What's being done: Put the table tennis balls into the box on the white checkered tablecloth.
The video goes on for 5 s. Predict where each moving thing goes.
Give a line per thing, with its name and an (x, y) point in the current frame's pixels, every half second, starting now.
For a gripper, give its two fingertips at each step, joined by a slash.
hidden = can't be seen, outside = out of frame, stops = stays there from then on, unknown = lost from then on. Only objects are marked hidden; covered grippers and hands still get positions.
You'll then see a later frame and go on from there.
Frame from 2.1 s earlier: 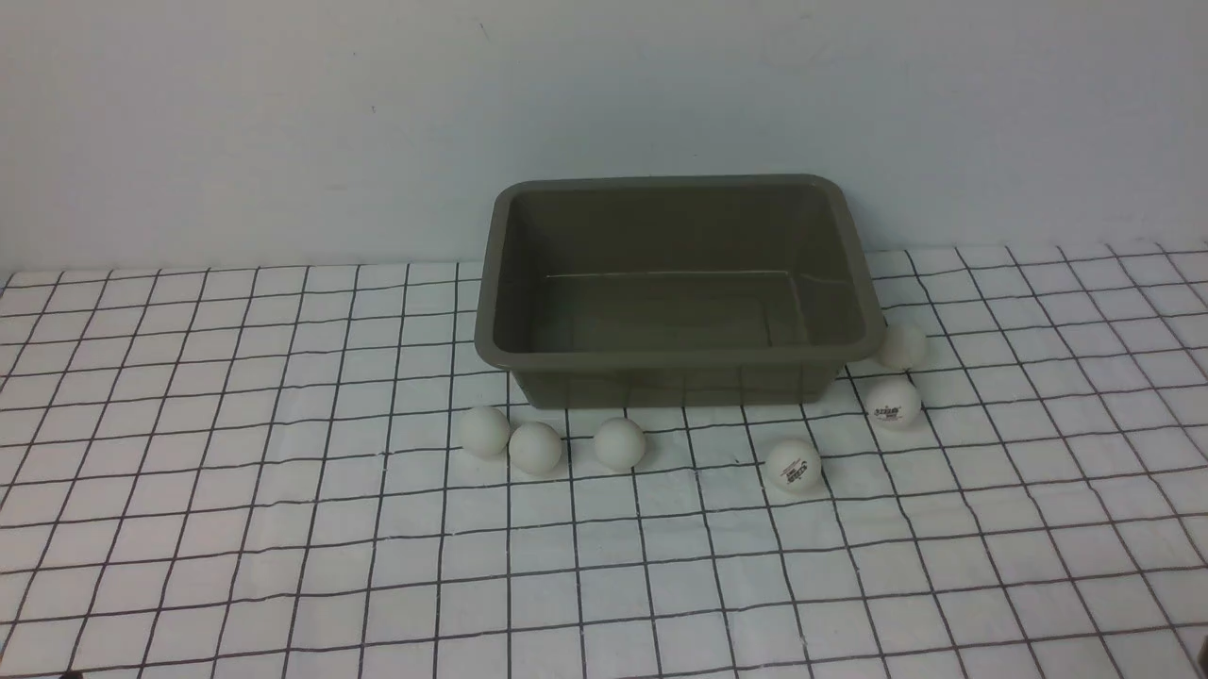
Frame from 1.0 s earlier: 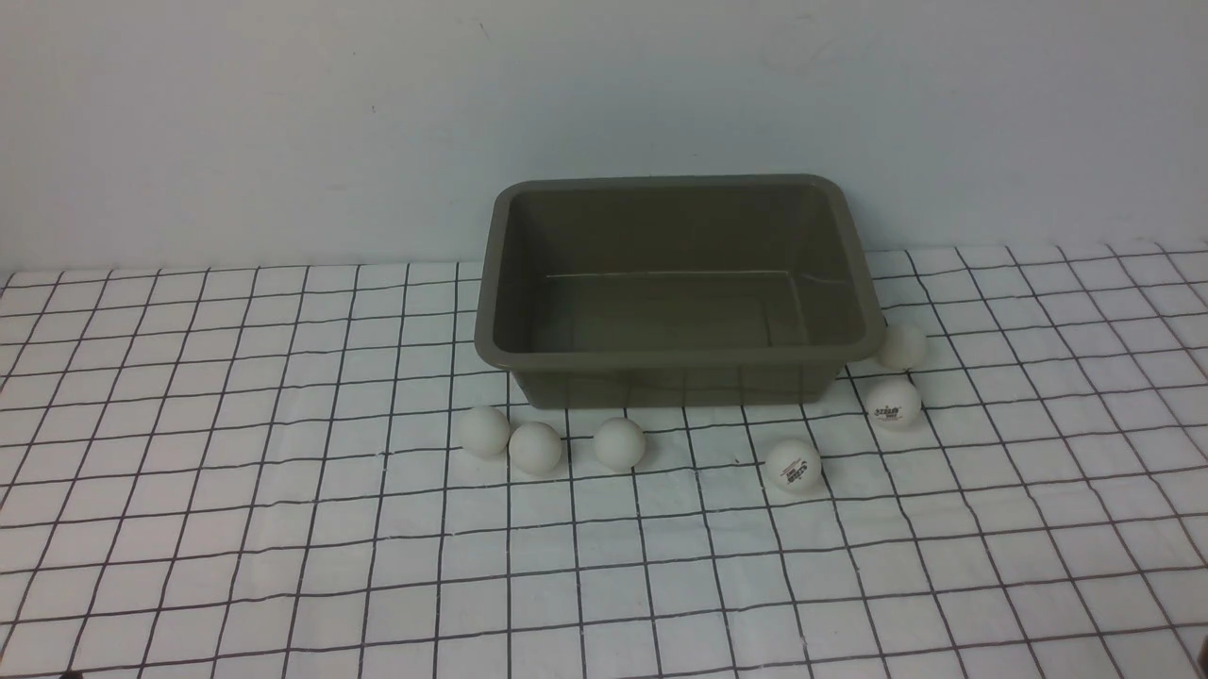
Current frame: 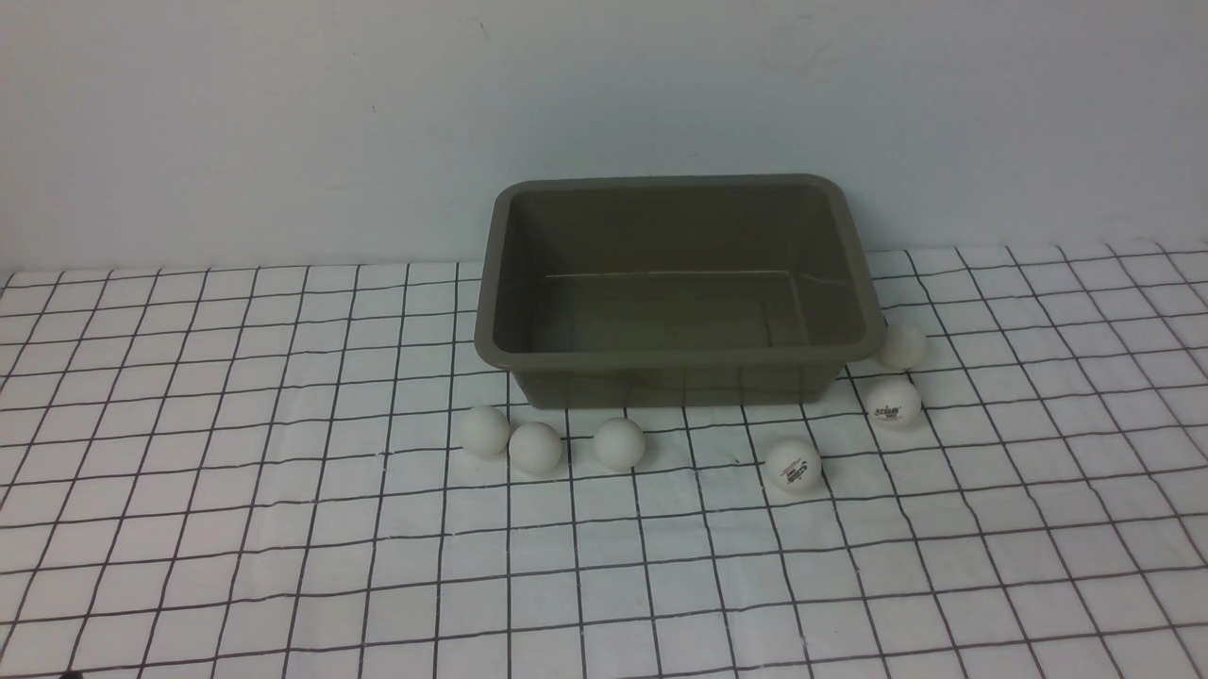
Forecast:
robot's left gripper: outside outside (24, 641)/(80, 628) (7, 606)/(55, 590) (47, 551)/(117, 559) (136, 532)/(224, 564) (130, 522)/(219, 562) (126, 514)/(216, 554) (137, 534)/(224, 574) stops
robot's right gripper: outside outside outside outside outside (1112, 440)/(1199, 401) (1023, 315)/(1090, 295) (1002, 297)/(1050, 273) (953, 282)/(996, 280) (913, 285)/(955, 282) (886, 339)/(928, 331)

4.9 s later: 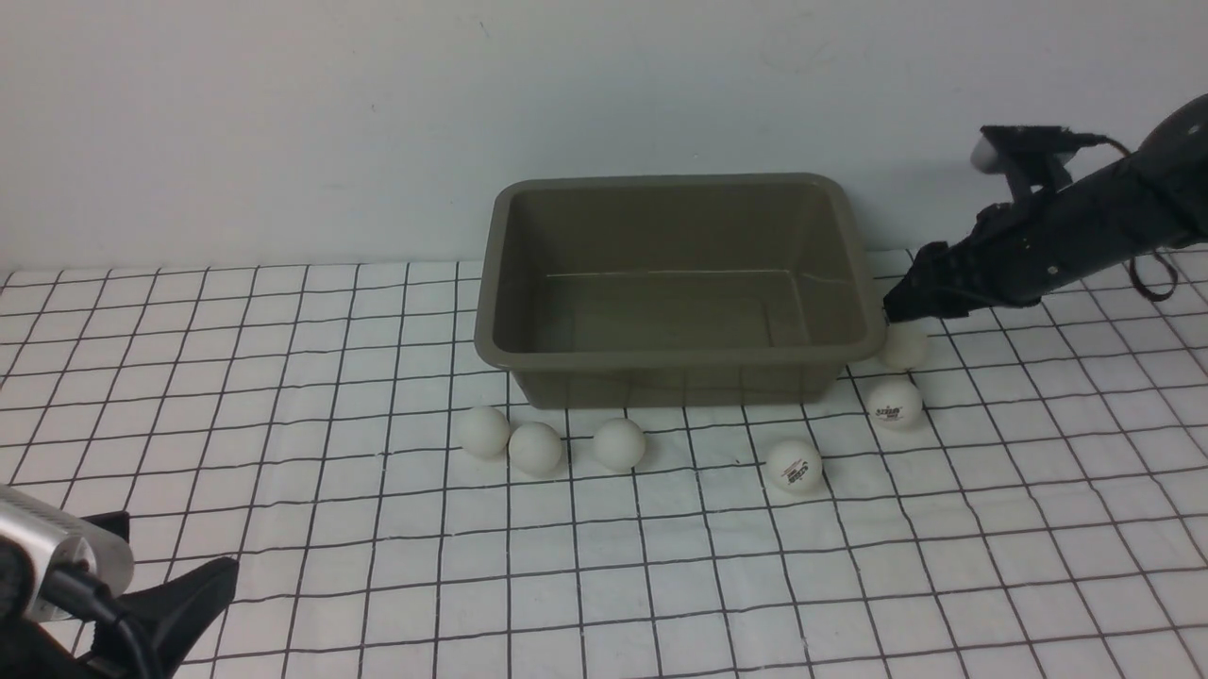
white table tennis ball: (902, 345) (902, 345) (904, 345) hidden hidden hidden hidden (783, 292) (782, 282) stops
robot's right gripper: (886, 336)/(927, 327) (885, 351)/(927, 343) (882, 341)/(921, 334) (875, 359)/(908, 354) (867, 244)/(902, 237) (776, 269)/(810, 249) (1004, 165)/(1059, 131) (975, 348)/(1021, 322) (887, 400)/(923, 356) (877, 412)/(915, 371) (881, 391)/(906, 368)

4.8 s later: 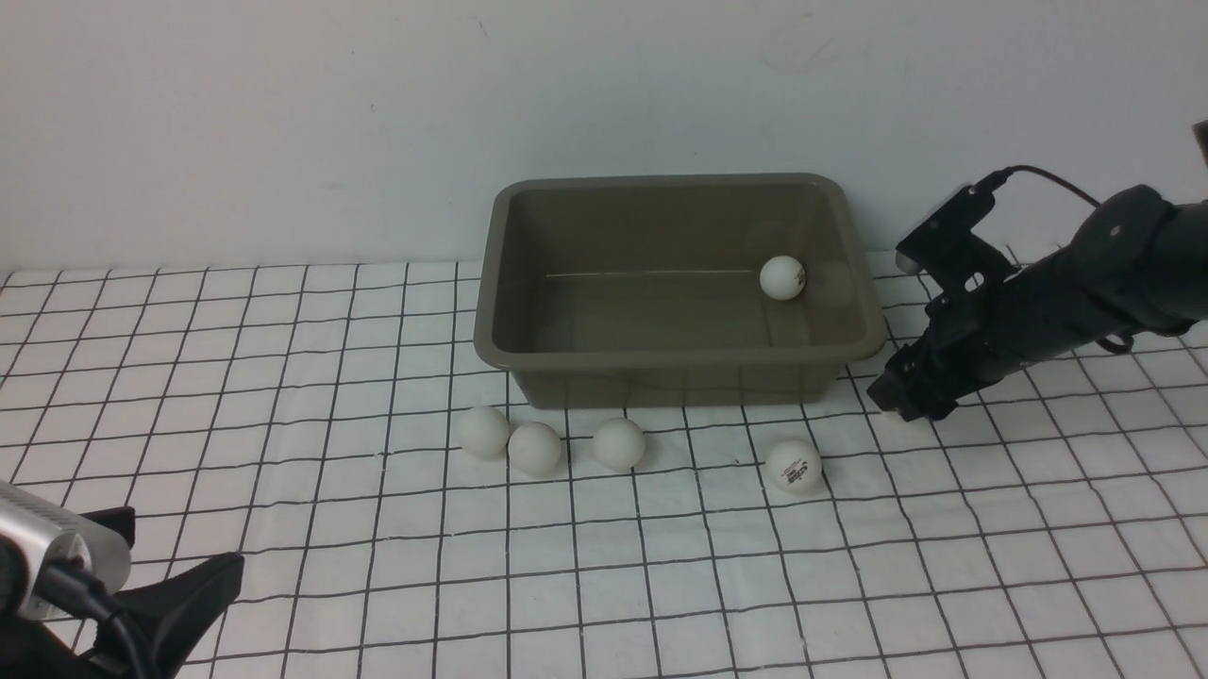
white table tennis ball: (781, 277) (783, 285) (782, 305) (779, 316) stops
white table tennis ball: hidden hidden hidden hidden (872, 267) (788, 323) hidden (700, 366) (685, 364) (668, 364) (641, 364)
robot's right gripper: (880, 393)/(907, 366) (882, 390)/(907, 366) (882, 390)/(907, 367) (893, 332)/(920, 307) (855, 262)/(885, 235) (780, 277)/(815, 249) (890, 91)/(948, 56) (858, 341)/(907, 322) (779, 458)/(827, 440) (770, 472)/(817, 456) (764, 463)/(811, 447)

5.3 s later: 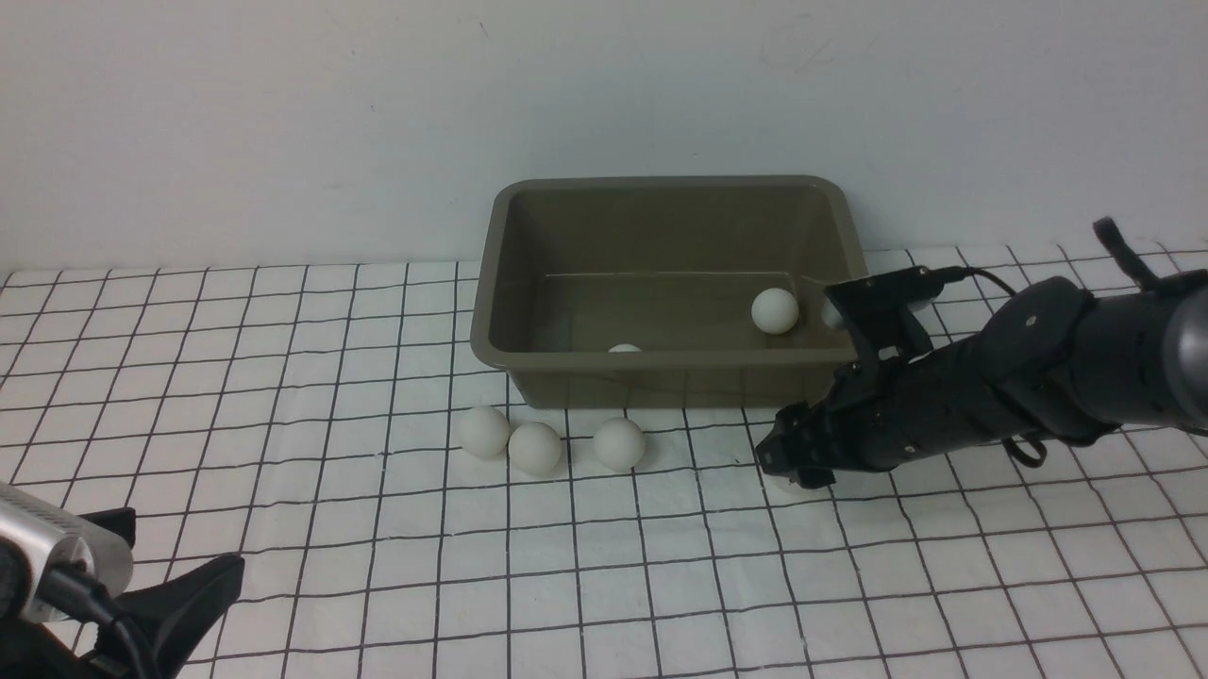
white table tennis ball: (625, 364) (593, 366) (603, 366) (618, 365) (629, 364) (621, 366) stops
white table tennis ball: (793, 466) hidden (791, 394) (743, 374) (699, 352) (697, 327) (689, 305) (682, 293) (685, 298) (689, 308) (691, 316)
robot's left gripper: (143, 530)/(230, 571) (143, 530)/(230, 571) (144, 530)/(231, 570) (145, 529)/(231, 570) (146, 529)/(232, 569) (150, 526)/(237, 568) (240, 504)/(314, 542) (354, 387)/(404, 406) (371, 368)/(411, 395) (424, 380)/(462, 398) (473, 397)/(508, 421)
robot's right gripper: (767, 457)/(814, 441) (765, 472)/(809, 456) (771, 419)/(806, 393) (682, 294)/(715, 277) (703, 249)/(754, 215) (959, 154)/(1027, 114) (1121, 206)/outside (1047, 325)/(1119, 285) (1038, 324)/(1108, 283) stops

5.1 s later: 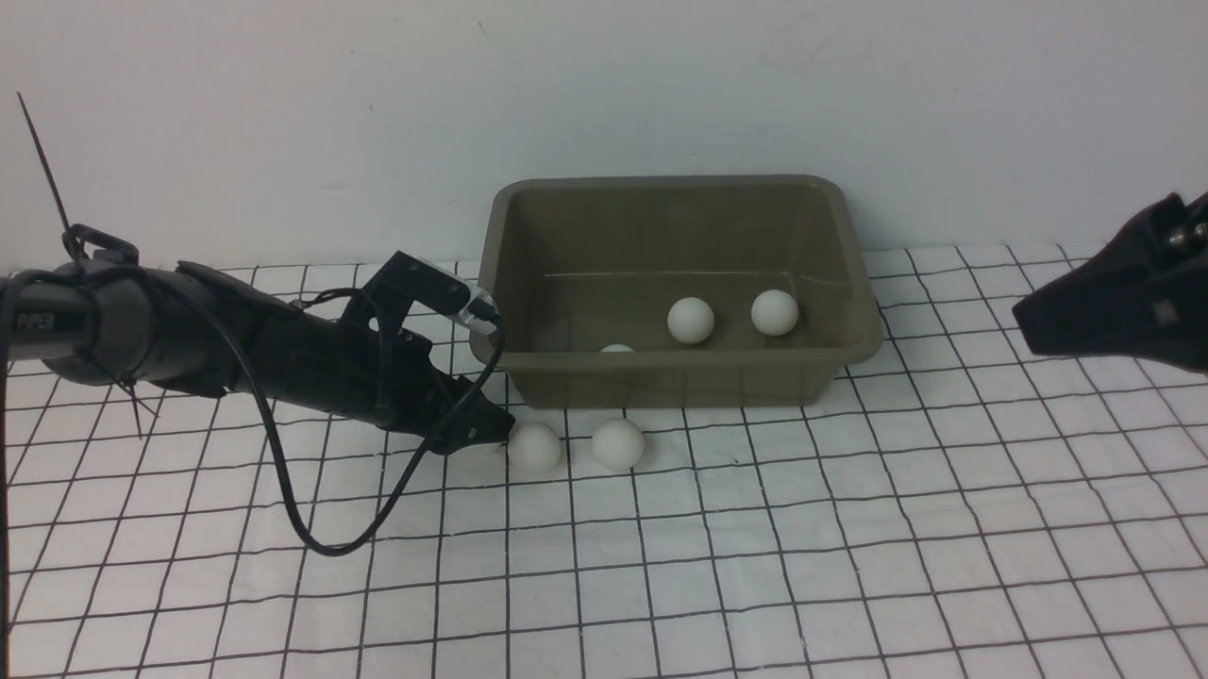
white table tennis ball: (485, 432) hidden hidden (559, 277) hidden hidden hidden hidden hidden hidden hidden
robot's left gripper: (469, 404)/(505, 429) (464, 388)/(491, 407) (480, 261)/(510, 283) (557, 263)/(593, 295) (463, 187)/(503, 215) (457, 459)/(490, 476) (498, 399)/(537, 417) (498, 439)/(544, 469) (518, 443)/(571, 477) (518, 523)/(562, 572) (388, 386)/(460, 412)
robot's right gripper: (1031, 323)/(1100, 283) (1031, 323)/(1100, 283) (1032, 324)/(1100, 282) (1032, 324)/(1100, 282) (1034, 326)/(1100, 280) (1034, 327)/(1099, 279) (1033, 327)/(1097, 278) (1023, 326)/(1087, 278) (1017, 324)/(1079, 277) (1013, 304)/(1077, 257) (1012, 296)/(1077, 249)

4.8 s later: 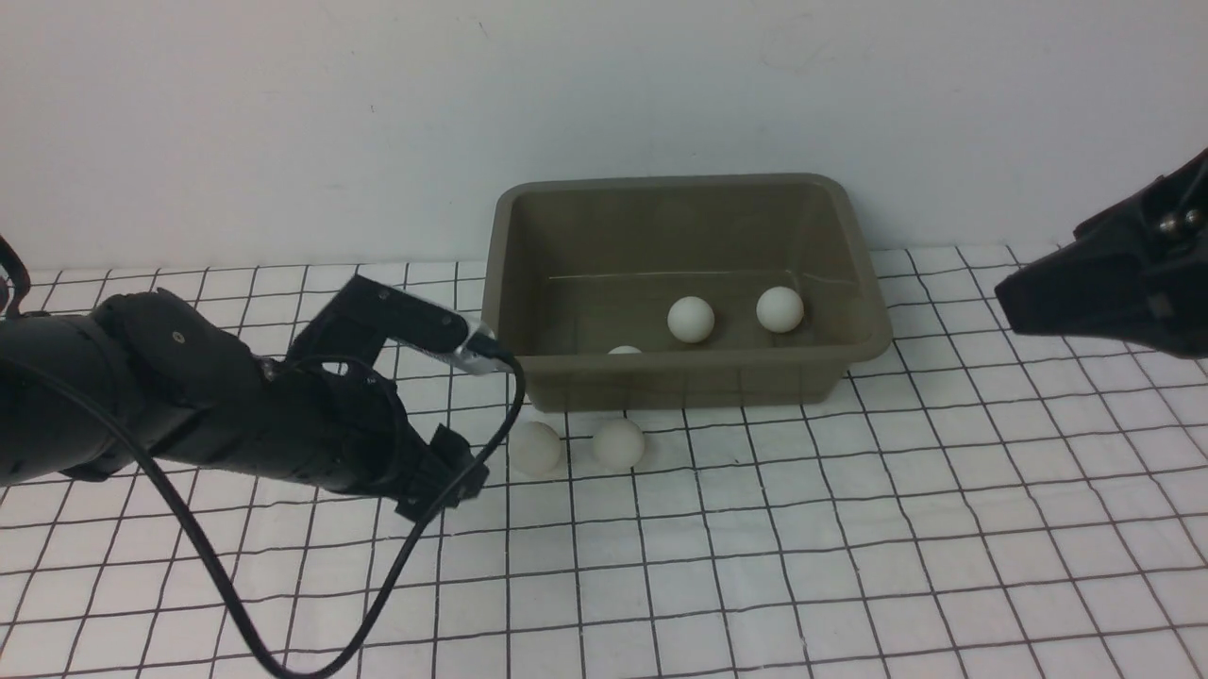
white table tennis ball: (780, 309) (780, 309) (780, 309) (780, 309) (780, 309) (780, 309) (786, 299) (780, 278) stops
white table tennis ball: (625, 368) (625, 368) (625, 368) (625, 368) (625, 368) (625, 368) hidden (642, 375) hidden hidden (698, 373)
white table tennis ball: (691, 319) (691, 319) (691, 319) (691, 319) (691, 319) (691, 319) (695, 306) (713, 285) (734, 277) (732, 279) (721, 279)
white table tennis ball: (534, 449) (534, 449) (534, 449) (536, 447) (540, 435) (545, 422) (551, 384) (574, 404) (566, 336) (574, 307) (621, 306)
robot's left gripper: (414, 451)/(479, 485) (403, 382)/(475, 407) (462, 415)/(526, 441) (501, 443)/(555, 482) (514, 425)/(566, 462) (530, 442)/(560, 466) (542, 364)/(574, 390) (561, 406)/(589, 432) (564, 310)/(590, 347) (555, 276)/(593, 317) (544, 179)/(596, 214)

